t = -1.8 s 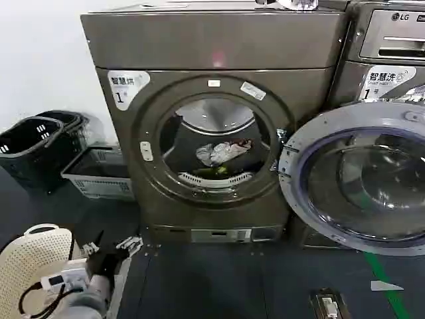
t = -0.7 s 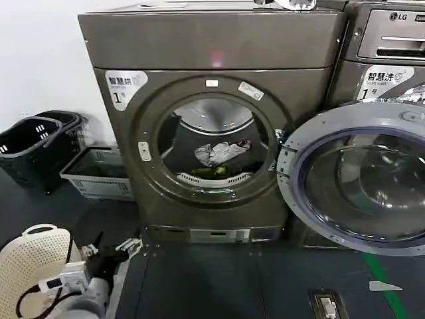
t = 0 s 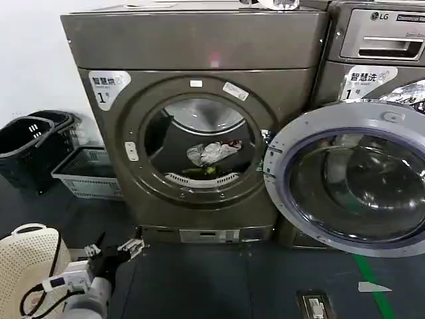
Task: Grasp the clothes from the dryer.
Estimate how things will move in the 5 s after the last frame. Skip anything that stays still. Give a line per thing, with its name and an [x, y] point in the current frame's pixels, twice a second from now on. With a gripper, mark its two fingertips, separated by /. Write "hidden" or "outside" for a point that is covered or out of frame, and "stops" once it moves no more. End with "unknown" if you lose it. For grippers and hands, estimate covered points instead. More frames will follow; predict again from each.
green garment: [201, 173] [195, 173] [188, 173] [185, 173] [184, 173] [183, 175] [182, 179] [181, 183] [180, 188] [178, 193] [177, 199]
left gripper: [105, 232]/[141, 227] [106, 232]/[142, 228] [107, 232]/[143, 228] [109, 231]/[145, 227] [111, 229]/[147, 226] [114, 228]/[149, 227] stops

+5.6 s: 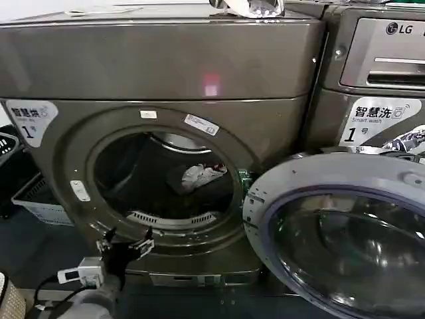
green garment: [176, 205] [175, 211] [175, 216] [175, 221] [174, 228] stops
left gripper: [116, 227]/[151, 227] [116, 228]/[151, 227] [115, 229]/[151, 228] [114, 229]/[150, 228] [114, 229]/[150, 229] [114, 223]/[148, 223] [116, 213]/[149, 213] [123, 203]/[152, 205] [131, 200]/[155, 209] [141, 200]/[158, 219] [155, 202]/[161, 224]

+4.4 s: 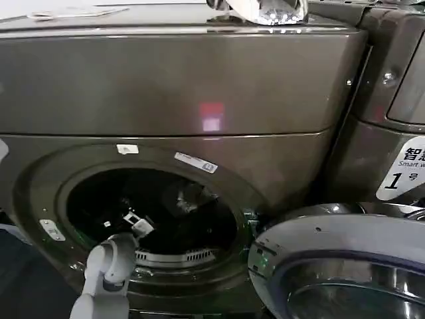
green garment: [173, 231] [173, 231] [173, 231] [173, 231] [173, 231] [173, 231] [173, 231] [174, 228] [180, 215] [178, 200] [173, 196]
left gripper: [138, 200]/[158, 217] [153, 201]/[160, 223] [164, 203]/[165, 226] [167, 205]/[168, 227] [170, 207]/[170, 229] [173, 210]/[172, 231] [171, 218]/[171, 228] [169, 219]/[169, 224] [170, 203]/[171, 206] [161, 180]/[164, 181] [152, 174]/[155, 175]

